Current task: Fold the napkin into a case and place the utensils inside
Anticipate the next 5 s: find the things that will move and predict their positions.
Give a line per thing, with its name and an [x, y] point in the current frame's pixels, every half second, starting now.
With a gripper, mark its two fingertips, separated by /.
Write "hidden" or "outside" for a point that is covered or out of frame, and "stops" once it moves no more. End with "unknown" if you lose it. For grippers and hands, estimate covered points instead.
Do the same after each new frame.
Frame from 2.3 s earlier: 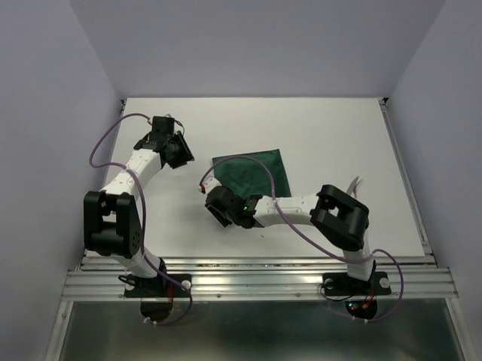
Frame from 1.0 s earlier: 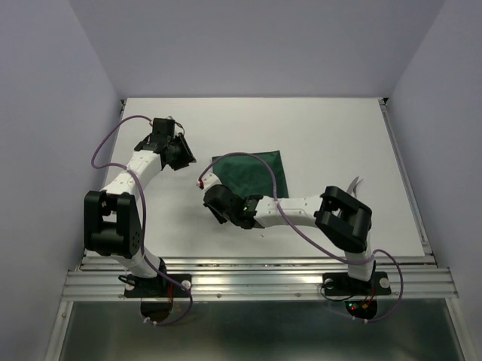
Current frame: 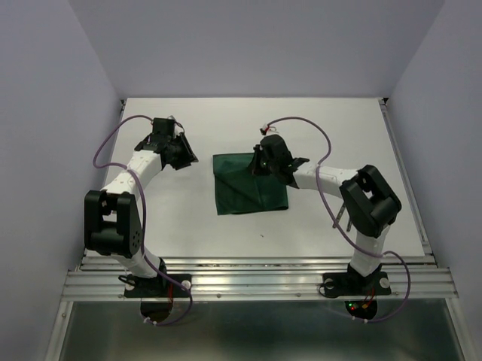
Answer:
robot's left gripper: [191, 163]/[197, 160] [191, 163]/[197, 160] [193, 164]/[199, 161] [214, 164]/[220, 161] [220, 157]/[226, 155] [224, 155]/[230, 152] [222, 155]/[228, 153] [221, 151]/[227, 149] [215, 146]/[222, 144] [220, 161]/[226, 159] [220, 159]/[227, 157]
robot's right gripper: [250, 166]/[250, 166] [263, 162]/[263, 162] [267, 161]/[267, 161] [268, 155]/[268, 155] [271, 152]/[271, 152] [272, 153]/[272, 153] [271, 153]/[271, 153] [271, 147]/[280, 150] [275, 177]/[275, 177] [275, 189]/[275, 189] [277, 191]/[277, 191]

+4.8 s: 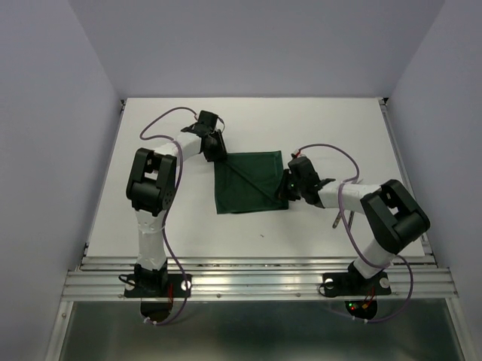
robot's left gripper: [221, 160]/[227, 158] [220, 159]/[226, 157] [224, 158]/[230, 156] [224, 158]/[230, 156] [223, 159]/[229, 157] [221, 155]/[228, 153] [238, 169]/[244, 168] [237, 169]/[244, 167] [233, 158]/[240, 157] [220, 158]/[226, 156] [219, 155]/[225, 154]
robot's right gripper: [276, 193]/[276, 193] [269, 184]/[269, 184] [259, 183]/[259, 183] [257, 178]/[257, 178] [256, 184]/[256, 184] [264, 181]/[264, 181] [270, 194]/[270, 194] [275, 198]/[275, 198] [265, 181]/[265, 181] [252, 180]/[252, 180] [258, 175]/[258, 175]

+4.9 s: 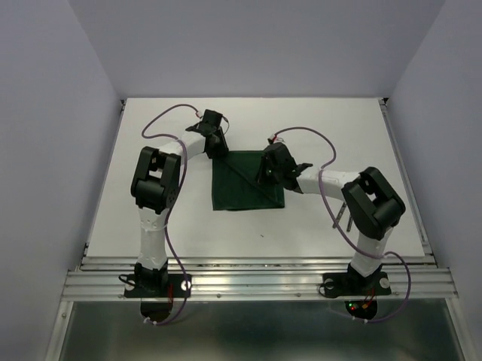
dark green napkin: [247, 180] [246, 180] [246, 179] [245, 179] [244, 179] [242, 180] [235, 183] [235, 183] [234, 183] stops
robot's left gripper: [220, 156]/[226, 154] [218, 155]/[224, 153] [218, 155]/[224, 154] [217, 150]/[223, 148] [216, 149]/[222, 147] [214, 145]/[220, 143] [209, 134]/[216, 132] [229, 174]/[236, 173] [236, 198]/[252, 199] [239, 196]/[255, 198] [243, 208]/[258, 212]
robot's right gripper: [256, 178]/[256, 178] [270, 192]/[270, 192] [275, 189]/[276, 189] [276, 195]/[276, 195] [275, 195]/[275, 195] [271, 199]/[272, 199] [254, 206]/[255, 207] [275, 180]/[284, 182] [265, 175]/[276, 179] [267, 175]/[267, 176] [268, 176]/[268, 176]

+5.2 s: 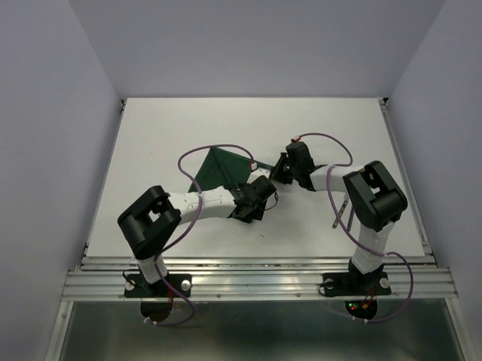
robot's left gripper: [245, 209]/[257, 213] [246, 212]/[255, 215] [250, 212]/[250, 212] [254, 208]/[254, 208] [256, 209]/[256, 209] [256, 215]/[256, 215] stops
robot's right gripper: [269, 176]/[269, 176] [269, 175]/[269, 175] [272, 177]/[273, 177] [271, 176]/[283, 183] [266, 177]/[275, 183] [273, 171]/[283, 176] [281, 176]/[287, 178] [277, 167]/[281, 169] [274, 171]/[280, 173] [275, 169]/[284, 173] [271, 174]/[280, 178]

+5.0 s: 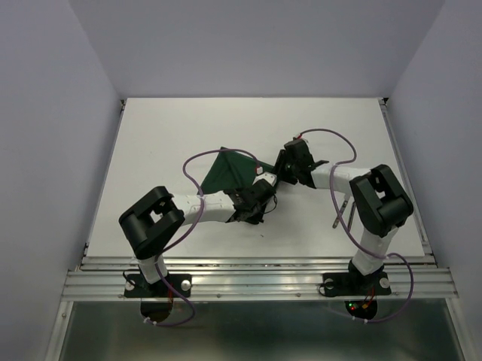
robot's left gripper: [259, 215]/[259, 215] [259, 214]/[259, 214] [259, 214]/[259, 214] [259, 214]/[259, 214] [258, 215]/[258, 215] [257, 216]/[257, 216] [257, 215]/[257, 215] [256, 213]/[267, 218] [258, 213]/[270, 219] [261, 217]/[261, 217] [262, 217]/[262, 217]
robot's right gripper: [271, 174]/[280, 177] [268, 172]/[273, 174] [263, 173]/[268, 175] [268, 176]/[268, 176] [271, 176]/[279, 181] [268, 177]/[274, 180] [272, 179]/[272, 179] [274, 180]/[274, 180] [274, 180]/[274, 180] [276, 180]/[276, 181] [274, 178]/[282, 183]

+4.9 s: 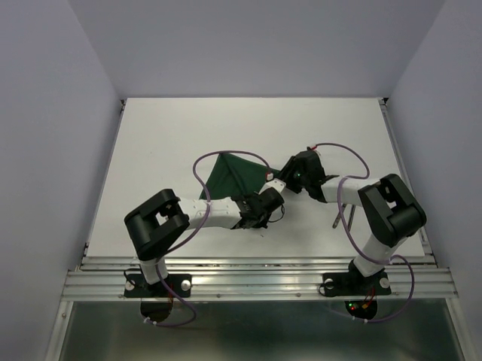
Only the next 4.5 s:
dark green napkin: [239, 189] [236, 189] [235, 189] [234, 189] [237, 188] [255, 182] [278, 174] [305, 160] [304, 173] [303, 187]
robot's left gripper: [262, 217]/[262, 217] [260, 217]/[260, 217] [260, 216]/[260, 216] [259, 213]/[259, 213] [260, 214]/[260, 214] [272, 200]/[272, 200] [284, 181]/[284, 181] [307, 176]/[307, 176] [355, 188]/[355, 188] [300, 193]/[300, 193]
robot's right gripper: [275, 177]/[283, 183] [267, 177]/[274, 181] [266, 176]/[273, 181] [265, 177]/[271, 181] [269, 181]/[269, 181] [282, 161]/[282, 161] [293, 139]/[293, 139] [328, 132]/[328, 132] [358, 137]/[358, 137] [309, 151]/[309, 151]

